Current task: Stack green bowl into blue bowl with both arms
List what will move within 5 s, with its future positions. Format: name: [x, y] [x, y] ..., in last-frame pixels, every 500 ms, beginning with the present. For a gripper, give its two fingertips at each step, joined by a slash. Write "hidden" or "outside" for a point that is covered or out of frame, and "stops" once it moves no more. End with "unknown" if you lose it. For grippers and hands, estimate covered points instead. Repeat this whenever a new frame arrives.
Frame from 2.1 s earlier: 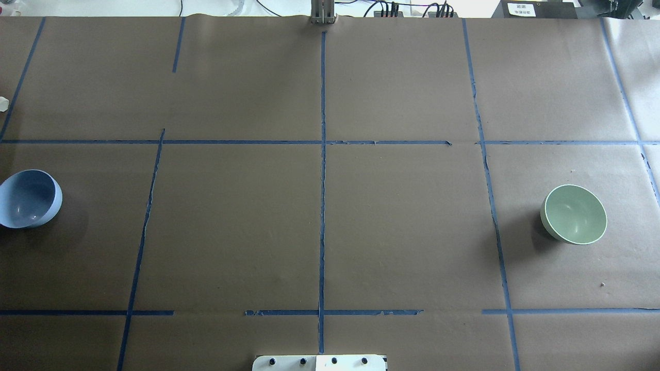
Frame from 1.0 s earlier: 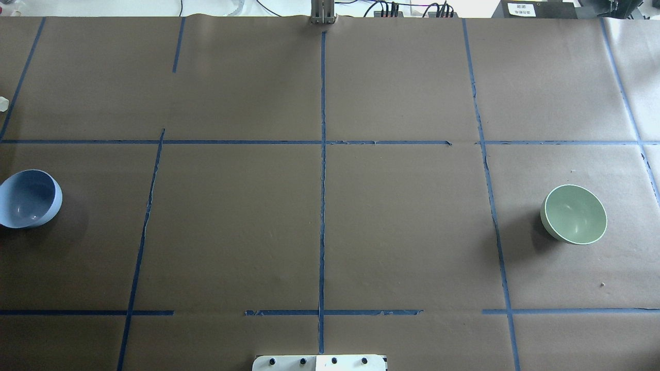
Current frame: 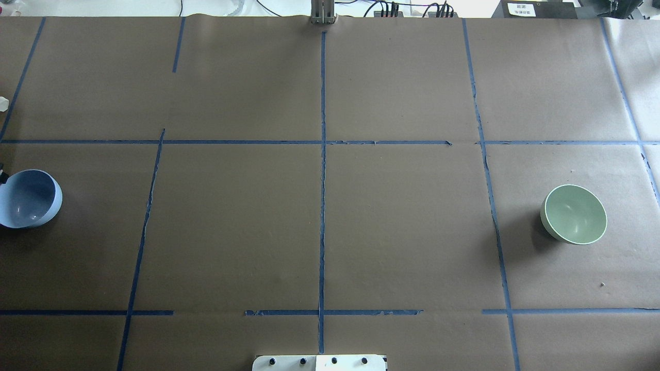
blue bowl: [29, 199] [29, 199] [67, 177] [181, 156] [283, 179] [327, 201] stops
robot's left gripper: outside/[8, 182] outside/[28, 200] [44, 189]/[48, 189] [181, 163]/[183, 162] [294, 196]/[297, 195] [303, 214]/[306, 214] [301, 214]/[306, 213] [280, 186]/[311, 174] [270, 176]/[304, 161] [266, 169]/[301, 153] [255, 139]/[289, 121]
robot's right gripper: outside outside outside outside outside outside outside [632, 182]/outside [586, 204]/[616, 203] [573, 219]/[599, 218] [572, 217]/[575, 217]

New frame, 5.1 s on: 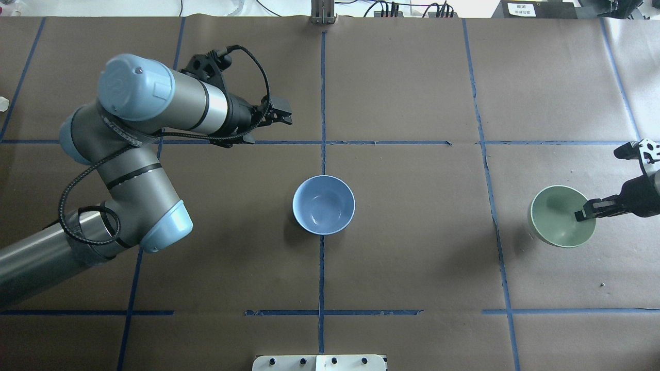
green bowl: [562, 216] [399, 216] [351, 209] [317, 201] [320, 194] [323, 200] stops
robot's left gripper: [250, 128]/[284, 109] [238, 98]/[271, 74] [235, 97]/[267, 73] [234, 98]/[266, 74] [235, 100]/[267, 75] [236, 102]/[268, 78] [230, 107]/[261, 84] [171, 119]/[204, 103] [15, 103]/[47, 100] outside outside
robot's right gripper: [560, 216]/[561, 216] [418, 223]/[420, 224] [349, 225]/[351, 226] [341, 215]/[343, 215] [342, 208]/[344, 209] [344, 199]/[360, 209] [375, 191]/[408, 213] [515, 142]/[549, 160] [632, 127]/outside outside outside

